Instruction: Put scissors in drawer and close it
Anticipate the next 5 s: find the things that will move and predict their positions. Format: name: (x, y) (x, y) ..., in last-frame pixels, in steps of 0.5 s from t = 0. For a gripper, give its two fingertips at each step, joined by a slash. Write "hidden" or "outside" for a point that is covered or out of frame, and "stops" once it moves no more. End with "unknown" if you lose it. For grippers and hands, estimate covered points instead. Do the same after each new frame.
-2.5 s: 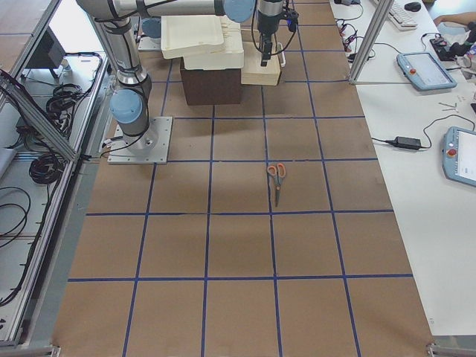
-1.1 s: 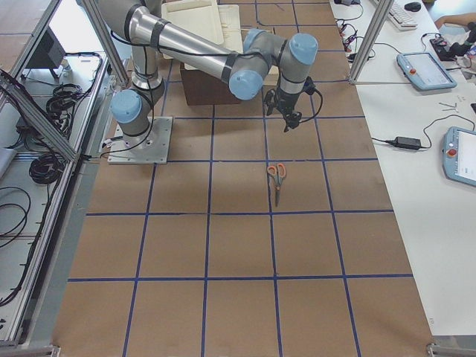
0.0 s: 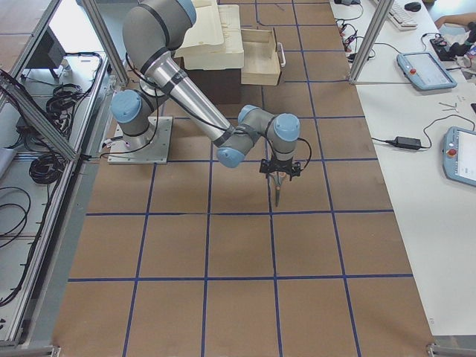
orange-handled scissors: (277, 181) (277, 181) (277, 181) (277, 181) (283, 176) (281, 133) (278, 85) (274, 44) (267, 41) (265, 45) (264, 48)
robot's right gripper: (268, 178)/(290, 180) (267, 181)/(288, 183) (267, 183)/(287, 184) (269, 184)/(284, 185) (280, 181)/(286, 182) (290, 134)/(297, 135) (283, 75)/(289, 75) (269, 46)/(275, 46) (263, 46)/(269, 46) (262, 50)/(268, 50) (260, 53)/(266, 53)

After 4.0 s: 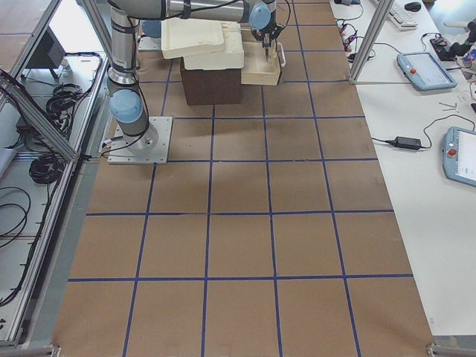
orange-handled scissors: (267, 41) (266, 44) (264, 48) (263, 51) (263, 55) stops
robot's right gripper: (263, 46)/(269, 46) (262, 50)/(268, 49) (260, 53)/(266, 53) (259, 55)/(265, 55) (258, 56)/(265, 56) (259, 48)/(277, 48) (263, 44)/(282, 48) (265, 46)/(276, 58) (265, 36)/(269, 51) (262, 40)/(265, 55) (259, 42)/(262, 57)

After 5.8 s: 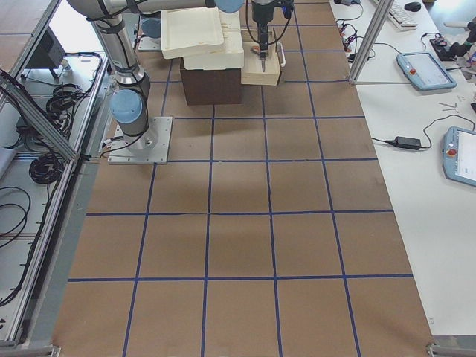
robot's left gripper: outside outside outside outside outside (284, 8)/(288, 14) (290, 21)/(294, 27) (282, 29)/(286, 34) (273, 32)/(278, 38) (267, 29)/(272, 34) (259, 31)/(264, 36)

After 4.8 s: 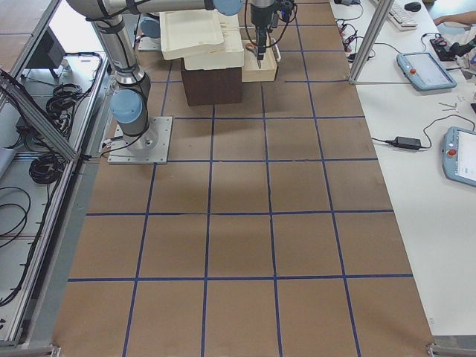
wooden drawer with white handle: (257, 55) (250, 55) (243, 55) (237, 55) (233, 55) (229, 56) stops
robot's left gripper: (263, 30)/(268, 36) (254, 29)/(259, 35) (248, 28)/(253, 35) (245, 28)/(250, 35) (240, 27)/(245, 34) (237, 27)/(243, 34) (235, 27)/(241, 34) (235, 26)/(240, 33) (240, 20)/(245, 27) outside/(257, 5) outside

